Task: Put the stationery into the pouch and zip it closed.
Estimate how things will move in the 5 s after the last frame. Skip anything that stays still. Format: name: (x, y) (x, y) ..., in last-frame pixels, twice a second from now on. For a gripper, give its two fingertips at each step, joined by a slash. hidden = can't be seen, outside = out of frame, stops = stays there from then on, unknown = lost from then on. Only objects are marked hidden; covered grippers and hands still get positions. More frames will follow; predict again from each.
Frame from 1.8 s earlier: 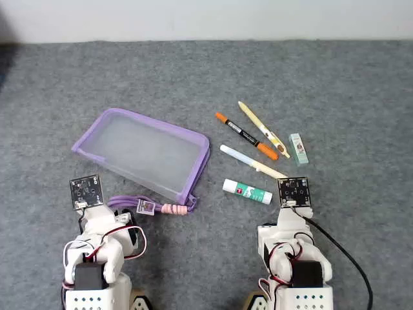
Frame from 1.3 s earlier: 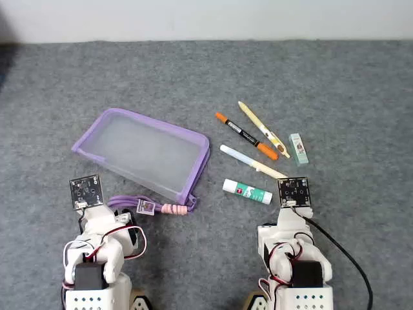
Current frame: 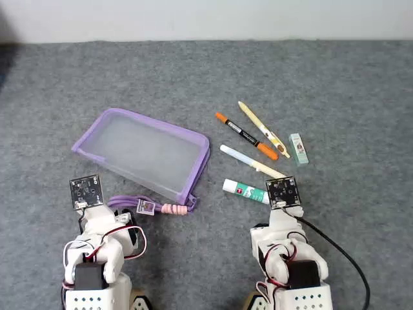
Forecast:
right gripper: (265, 232)/(273, 231) (248, 224)/(257, 222) (232, 217)/(241, 214) (213, 210)/(222, 206) (178, 208)/(188, 202) (162, 208)/(172, 201) (187, 213)/(197, 207) (213, 213)/(225, 207) (206, 205)/(222, 198) (189, 210)/(207, 201) (187, 208)/(203, 201)

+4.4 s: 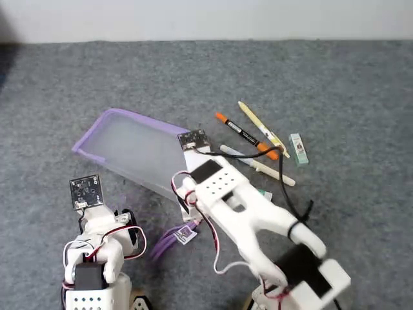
purple mesh zip pouch: (144, 153) (144, 153) (145, 153) (145, 151) (139, 152) (132, 159) (127, 154) (123, 149) (122, 151) (121, 154) (124, 157)
left gripper: (110, 223)/(119, 221) (110, 223)/(119, 221) (110, 223)/(119, 221) (110, 223)/(119, 221) (110, 223)/(119, 221) (110, 223)/(119, 221) (82, 185)/(106, 183) (92, 192)/(128, 191) (93, 190)/(126, 190) (94, 188)/(123, 189) (94, 186)/(119, 188)
right gripper: (190, 210)/(208, 201) (185, 209)/(204, 200) (196, 206)/(205, 202) (199, 200)/(207, 197) (190, 197)/(198, 193) (176, 207)/(184, 201) (158, 192)/(165, 187) (151, 185)/(158, 179) (148, 189)/(155, 183) (145, 193)/(152, 187) (143, 197)/(150, 191)

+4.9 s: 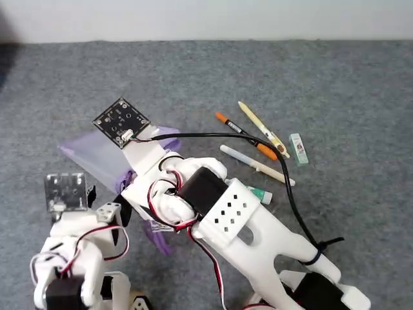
purple mesh zip pouch: (121, 156) (135, 160) (144, 162) (145, 163) (152, 165) (158, 168) (146, 165) stops
left gripper: (94, 186)/(121, 189) (94, 184)/(107, 185) (94, 183)/(99, 183) (94, 183)/(99, 183) (97, 183)/(104, 183) (101, 181)/(123, 185) (101, 183)/(107, 183) (99, 180)/(105, 180) (97, 177)/(103, 177) stops
right gripper: (142, 196)/(149, 191) (146, 199)/(153, 193) (164, 202)/(171, 195) (205, 201)/(214, 195) (215, 198)/(223, 192) (216, 197)/(224, 191) (215, 182)/(225, 176) (232, 185)/(248, 179) (250, 188)/(270, 182) (239, 189)/(257, 175) (234, 194)/(248, 179)

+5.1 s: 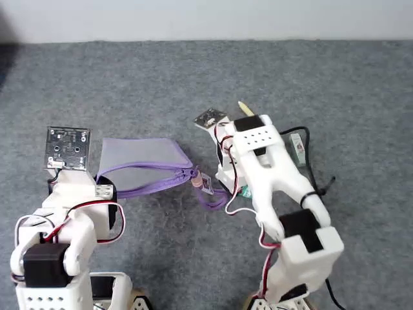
purple mesh zip pouch: (144, 165) (144, 165) (154, 165) (159, 163) (160, 157) stops
green and white glue stick: (247, 191) (251, 195) (242, 182) (200, 158) (152, 145) (146, 146) (149, 150) (152, 154) stops
left gripper: (96, 176)/(102, 176) (96, 176)/(102, 176) (108, 177)/(114, 177) (113, 174)/(120, 174) (114, 168)/(121, 168) (115, 164)/(121, 164) stops
right gripper: (234, 196)/(247, 180) (238, 191)/(248, 183) (231, 175)/(243, 169) (189, 156)/(204, 151) (140, 147)/(158, 138) (148, 147)/(165, 136) (189, 151)/(207, 143) (231, 156)/(249, 150) (237, 155)/(253, 146) (227, 155)/(240, 143) (224, 154)/(236, 144)

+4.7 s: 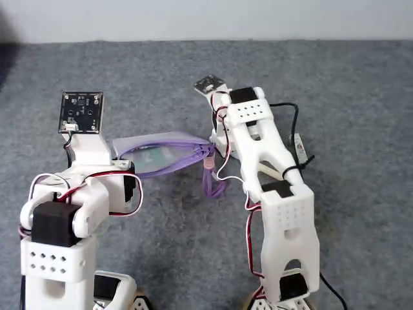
pale blue and cream pen: (257, 165) (250, 168) (242, 171) (235, 174) (194, 156) (165, 129) (166, 139) (162, 150) (155, 154) stops
right gripper: (225, 157)/(237, 145) (224, 152)/(235, 143) (223, 147)/(233, 141) (221, 142)/(231, 139) (182, 126)/(197, 122) (157, 105)/(173, 100) (155, 128)/(171, 122) (166, 145)/(184, 134) (189, 147)/(210, 134) (251, 130)/(274, 128) (276, 132)/(297, 132)

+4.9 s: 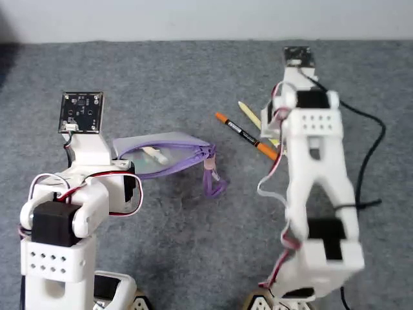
purple mesh zip pouch: (160, 154) (160, 154) (160, 154) (160, 154) (160, 154) (160, 153) (160, 152) (163, 143) stops
green and white glue stick: (153, 157) (153, 157) (153, 157) (153, 157) (153, 157) (153, 156) (153, 156) (148, 138) stops
pale blue and cream pen: (155, 154) (155, 154) (155, 154) (155, 154) (155, 154) (155, 153) (155, 151) (166, 141) hidden hidden hidden
mint green eraser: hidden hidden hidden hidden (310, 131) hidden hidden (167, 128) (151, 111) (150, 123) (149, 135)
left gripper: (115, 161)/(121, 161) (115, 161)/(121, 161) (115, 161)/(121, 161) (115, 161)/(121, 161) (115, 161)/(121, 161) (115, 158)/(122, 158) (116, 155)/(122, 155) (117, 144)/(123, 144) stops
right gripper: (274, 131)/(296, 130) (281, 137)/(301, 138) (288, 143)/(307, 145) (295, 135)/(311, 137) (302, 123)/(315, 125) (251, 140)/(264, 139) (201, 157)/(214, 152) (157, 130)/(176, 123) (140, 112)/(159, 105) (170, 109)/(187, 105) (201, 107)/(215, 104)

